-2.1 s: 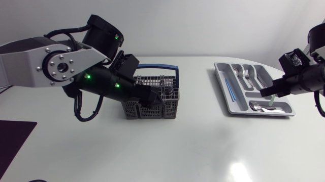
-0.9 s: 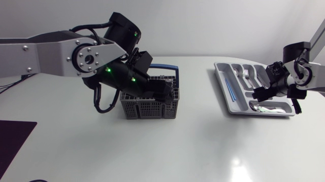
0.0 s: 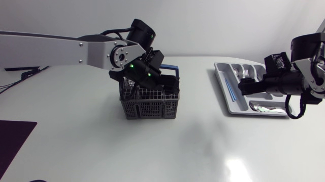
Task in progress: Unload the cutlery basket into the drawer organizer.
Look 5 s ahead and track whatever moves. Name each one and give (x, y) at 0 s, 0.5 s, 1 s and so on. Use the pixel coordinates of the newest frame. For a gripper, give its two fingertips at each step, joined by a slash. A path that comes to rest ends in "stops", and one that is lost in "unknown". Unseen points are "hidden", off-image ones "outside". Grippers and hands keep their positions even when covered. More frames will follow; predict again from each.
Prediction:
robot's left gripper: (161, 91)/(180, 96) (163, 87)/(181, 92) (162, 89)/(180, 95) (162, 90)/(179, 96) (162, 91)/(179, 98) (163, 90)/(180, 97) (164, 91)/(181, 97) (165, 90)/(182, 96) (165, 90)/(182, 95) (165, 89)/(182, 94) (171, 91)/(174, 92)
robot's right gripper: (237, 87)/(259, 84) (228, 92)/(249, 88) (212, 92)/(232, 87) (209, 93)/(230, 87) (208, 93)/(228, 87) (207, 95)/(227, 89) (206, 97)/(226, 91) stops

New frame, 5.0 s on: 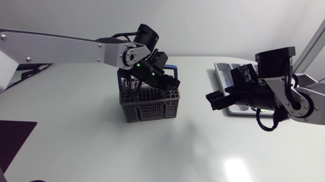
metal spoon: (169, 96) (169, 96) (169, 93) (169, 85) (169, 82) (167, 74) (175, 86) (185, 103) (191, 114) (191, 115) (203, 111)
robot's left gripper: (171, 91)/(174, 92) (173, 92)/(173, 92) (172, 91)/(172, 91) (172, 82)/(173, 82) (172, 74)/(172, 74) (167, 68)/(168, 68) (177, 88)/(177, 88) (191, 106)/(191, 106) (192, 111)/(192, 111) (191, 112)/(191, 112) (169, 86)/(193, 90)
robot's right gripper: (205, 98)/(225, 91) (205, 98)/(225, 91) (204, 98)/(224, 91) (203, 99)/(224, 92) (203, 99)/(224, 92) (200, 102)/(221, 90) (196, 116)/(212, 94) (188, 130)/(197, 108) (185, 119)/(189, 109) (186, 117)/(186, 116) (195, 117)/(195, 117)

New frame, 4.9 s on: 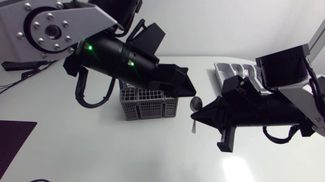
metal spoon: (195, 114) (236, 98) (267, 96) (268, 102) (269, 107) stops
robot's left gripper: (173, 93)/(196, 100) (148, 76)/(172, 76) (135, 86)/(157, 86) (119, 96)/(140, 97) (114, 103)/(135, 104) (111, 109)/(133, 112) (104, 113)/(125, 115) (96, 117)/(117, 121) (83, 119)/(104, 127) (71, 116)/(94, 125) (61, 111)/(86, 120)
robot's right gripper: (191, 118)/(191, 118) (231, 102)/(231, 102) (264, 99)/(264, 99) (273, 103)/(273, 103) (274, 102)/(274, 102) (267, 111)/(275, 103) (269, 100)/(286, 87) (237, 97)/(255, 86) (235, 90)/(259, 81) (250, 85)/(282, 76) (258, 93)/(293, 87)

